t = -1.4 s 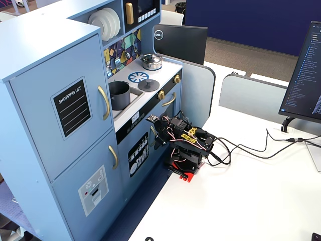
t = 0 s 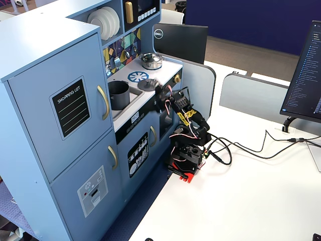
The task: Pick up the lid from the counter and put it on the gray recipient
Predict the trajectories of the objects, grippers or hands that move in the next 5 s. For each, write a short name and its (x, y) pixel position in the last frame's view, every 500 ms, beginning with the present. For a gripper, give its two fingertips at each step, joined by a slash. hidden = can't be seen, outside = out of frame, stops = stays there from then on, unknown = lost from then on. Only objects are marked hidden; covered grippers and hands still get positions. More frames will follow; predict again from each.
gray round lid: (148, 85) (148, 85) (148, 85) (148, 85) (148, 85) (146, 82) (135, 71) (123, 78) (118, 82) (118, 84) (118, 86)
black robot gripper: (157, 111)/(160, 112) (146, 94)/(148, 93) (140, 84)/(145, 82) (139, 82)/(147, 79) (142, 81)/(148, 79) (142, 80)/(145, 77) (131, 68)/(134, 66) (118, 75)/(121, 72) (112, 79)/(115, 76) (111, 82)/(114, 79) (110, 85)/(114, 82)

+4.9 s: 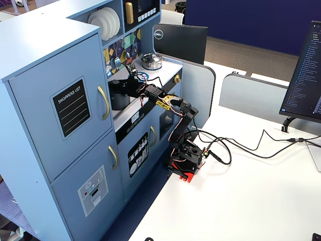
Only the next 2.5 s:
black robot gripper: (110, 84)/(113, 82) (109, 88)/(114, 82) (109, 92)/(118, 85) (120, 107)/(129, 101) (137, 127)/(142, 124) (154, 147)/(156, 148)

